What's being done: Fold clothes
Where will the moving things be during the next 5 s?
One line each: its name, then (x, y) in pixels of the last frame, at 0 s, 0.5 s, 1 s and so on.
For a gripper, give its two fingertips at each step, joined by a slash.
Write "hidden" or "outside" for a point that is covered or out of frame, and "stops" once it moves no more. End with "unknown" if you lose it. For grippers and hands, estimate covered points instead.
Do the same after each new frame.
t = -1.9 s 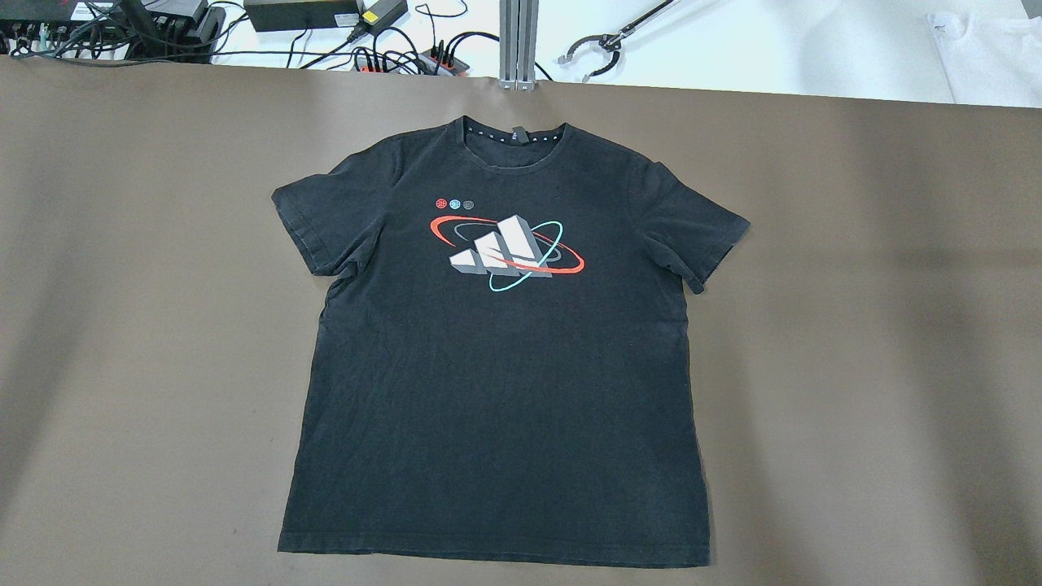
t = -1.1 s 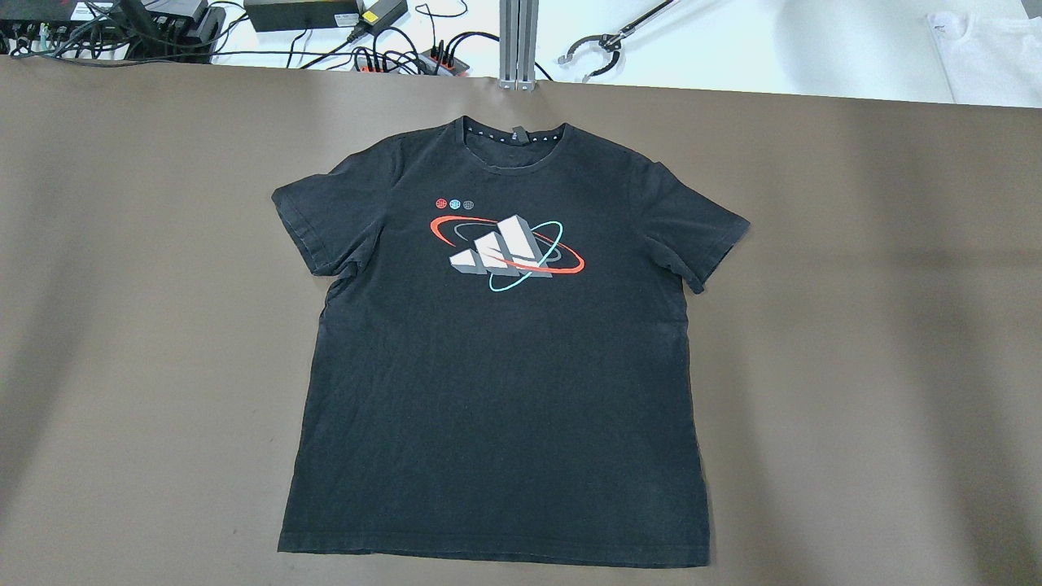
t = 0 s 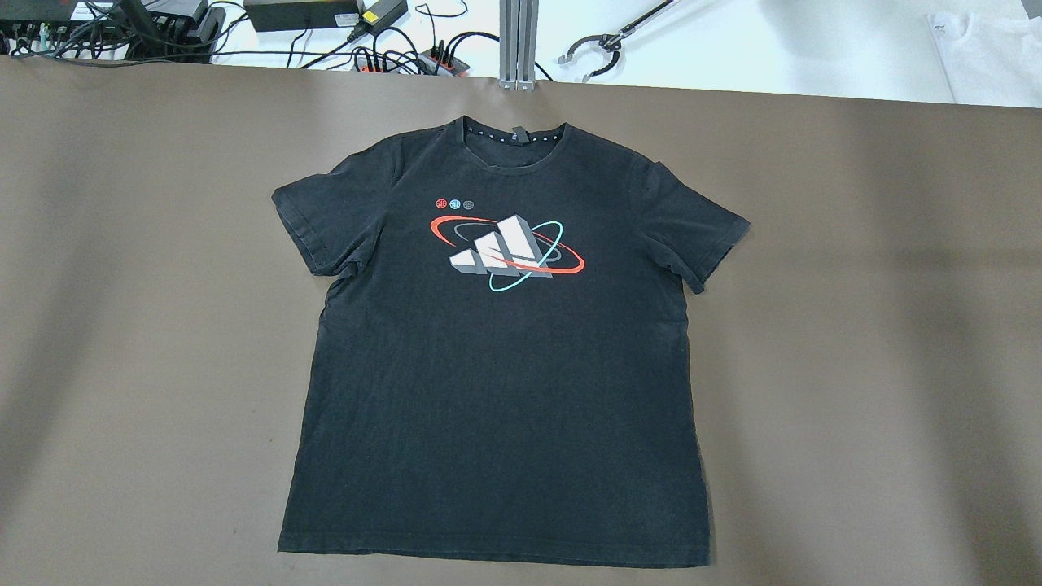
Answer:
robot's left gripper: outside outside outside outside/(25, 90) (89, 88)/(143, 117) (208, 137)/(257, 157) (249, 163)/(295, 179) (260, 180)/(300, 194) (270, 193)/(294, 201) (272, 195)/(291, 202) (285, 196)/(285, 196)
robot's right gripper: outside outside outside (1032, 208)/outside (849, 198)/(907, 175) (773, 213)/(828, 194) (761, 219)/(814, 201) stops

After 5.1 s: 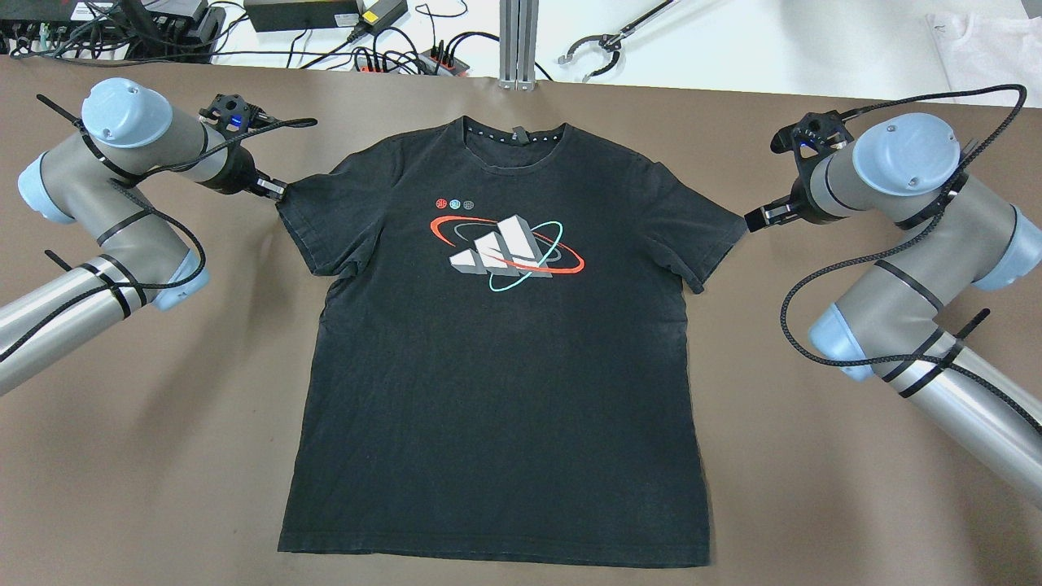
robot's left gripper: (288, 193)/(289, 193) (327, 177)/(327, 177) (419, 189)/(420, 189) (462, 225)/(463, 225) (467, 220)/(487, 220) (452, 216)/(504, 218) stops
robot's right gripper: (756, 224)/(810, 205) (753, 224)/(806, 207) (750, 226)/(804, 210) (747, 231)/(800, 215) (746, 236)/(799, 219) (731, 223)/(780, 216) (723, 215)/(770, 219) (723, 214)/(767, 220) (730, 218)/(765, 223) (736, 221)/(757, 225) (740, 222)/(752, 224)

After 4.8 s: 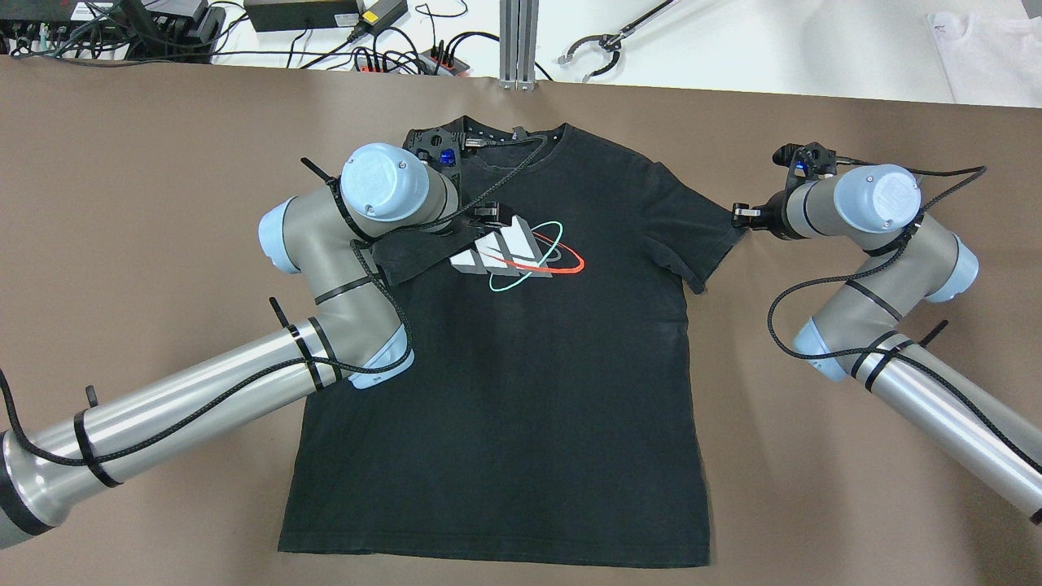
robot's left gripper: (447, 220)/(499, 221) (447, 218)/(500, 220) (439, 197)/(492, 200) (412, 183)/(465, 188) (407, 183)/(459, 189) (400, 177)/(452, 181) (326, 233)/(378, 224) (318, 356)/(368, 339) (278, 486)/(329, 468) (262, 537)/(315, 522) (262, 546)/(313, 533)
robot's right gripper: (739, 223)/(753, 225) (740, 217)/(743, 218) (701, 183)/(702, 183) (594, 180)/(594, 180) (557, 198)/(559, 199) (522, 188)/(563, 196) (540, 264)/(596, 276) (574, 372)/(627, 398) (602, 474)/(654, 502) (616, 497)/(668, 522) (617, 497)/(669, 522)

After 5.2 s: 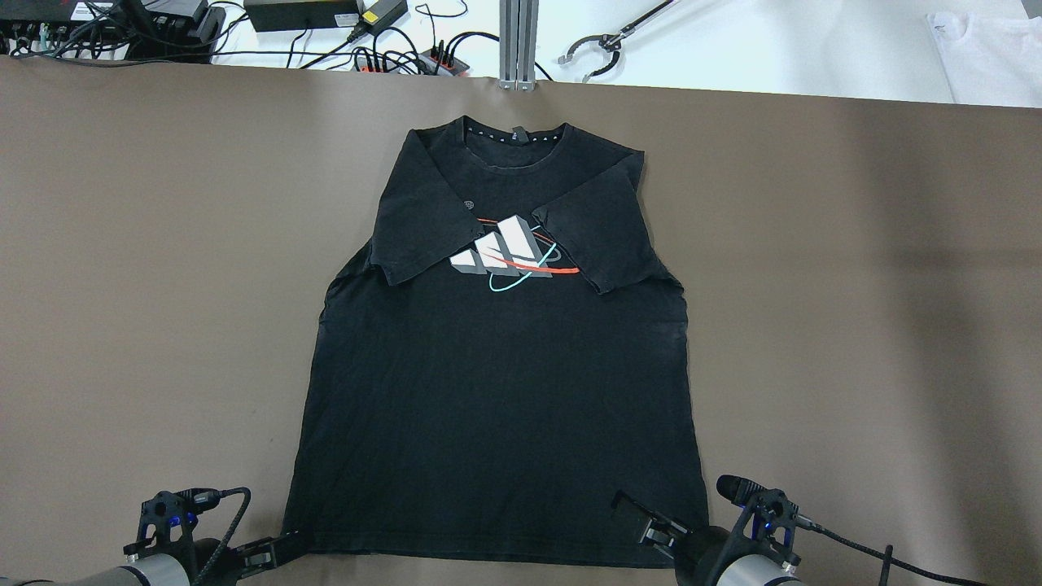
robot's left gripper: (264, 547)/(314, 535) (286, 550)/(304, 546) (287, 549)/(300, 547) (293, 545)/(294, 545) (297, 544)/(299, 543) (302, 543)/(303, 543) (304, 543)/(305, 543) (306, 543)/(307, 543) (308, 543)/(309, 543) (315, 534)/(317, 534) (313, 469)/(314, 469)
robot's right gripper: (617, 498)/(669, 523) (617, 498)/(669, 524) (617, 498)/(669, 524) (620, 499)/(672, 524) (685, 515)/(733, 537) (705, 544)/(747, 560) (691, 550)/(722, 561) (692, 551)/(710, 558) (697, 552)/(706, 556) (694, 551)/(696, 552) (687, 514)/(689, 514)

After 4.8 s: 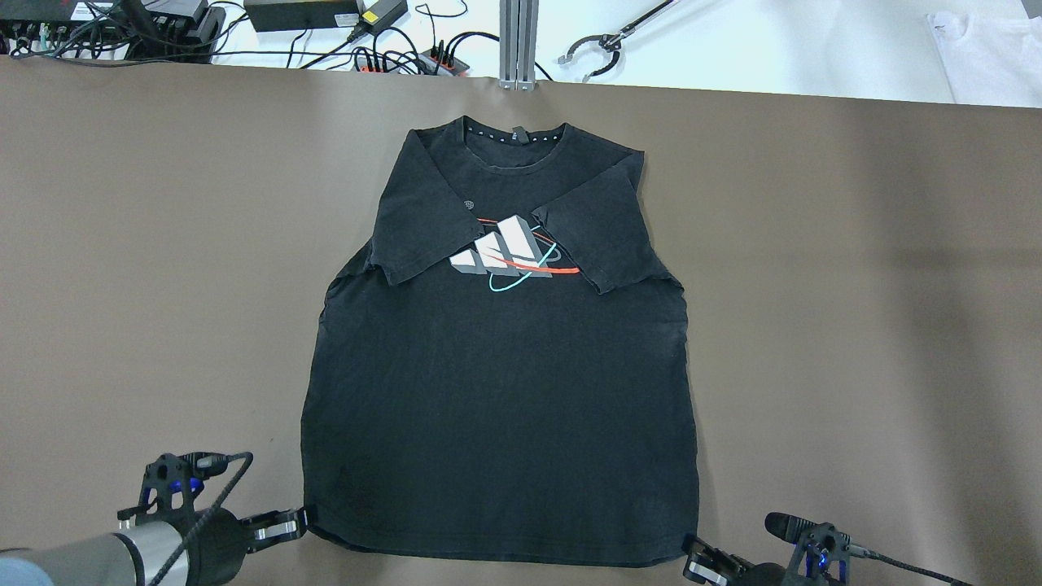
black printed t-shirt: (505, 358) (506, 353) (509, 329) (502, 404) (498, 454) (505, 412) (506, 400) (511, 388) (515, 376) stops
robot's left gripper: (316, 514)/(317, 514) (314, 411)/(316, 411) (288, 400)/(290, 400) (225, 577)/(227, 578) (247, 533)/(248, 534) (283, 351)/(285, 351) (309, 245)/(310, 244) (355, 210)/(356, 210) (371, 224)/(372, 223) (376, 227)/(379, 227) (316, 244)/(351, 246)
robot's right gripper: (687, 541)/(689, 542) (692, 464)/(694, 465) (683, 482)/(685, 482) outside outside (691, 479)/(693, 480) (739, 381)/(741, 382) (740, 325)/(742, 325) (707, 300)/(709, 300) (684, 294)/(697, 296) (659, 293)/(714, 299)

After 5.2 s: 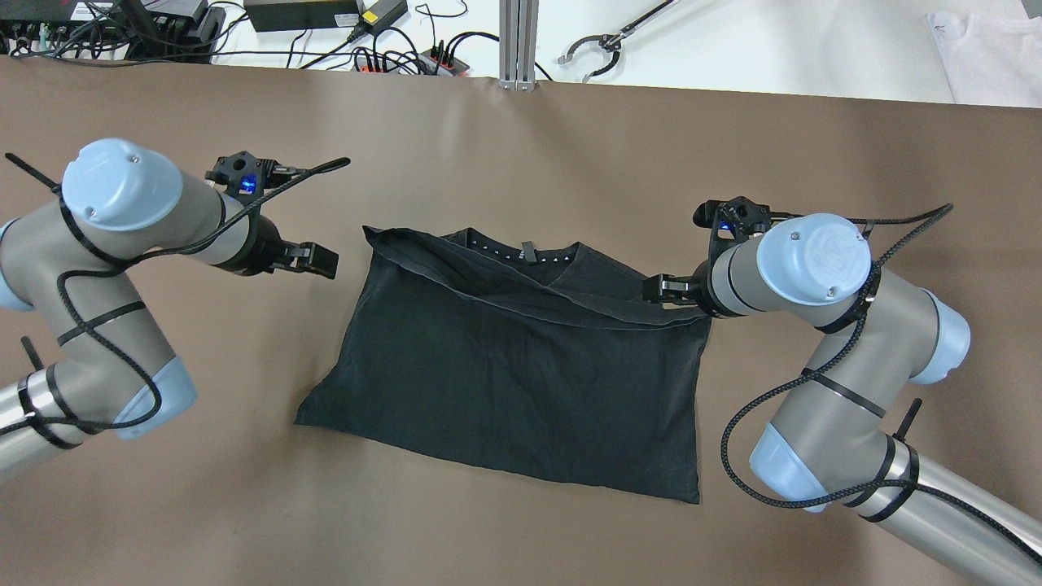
black printed t-shirt: (518, 370) (518, 370) (518, 370) (518, 370) (518, 370) (501, 356) (496, 336) (494, 313) (493, 293) stops
robot's left gripper: (278, 270)/(332, 275) (285, 361)/(336, 371) (302, 410)/(348, 423) (318, 430)/(340, 437) (313, 415)/(315, 415) (297, 327)/(299, 327) (347, 198)/(349, 199) (411, 135)/(413, 135) (406, 121)/(413, 123) (329, 109)/(371, 118) (299, 123)/(349, 134)
robot's right gripper: (656, 296)/(714, 301) (652, 298)/(709, 303) (648, 300)/(706, 305) (647, 300)/(705, 305) (647, 299)/(704, 304) (647, 301)/(705, 306) (648, 301)/(706, 306) (645, 303)/(703, 308) (637, 312)/(694, 316) (614, 325)/(671, 331) (535, 306)/(591, 313)

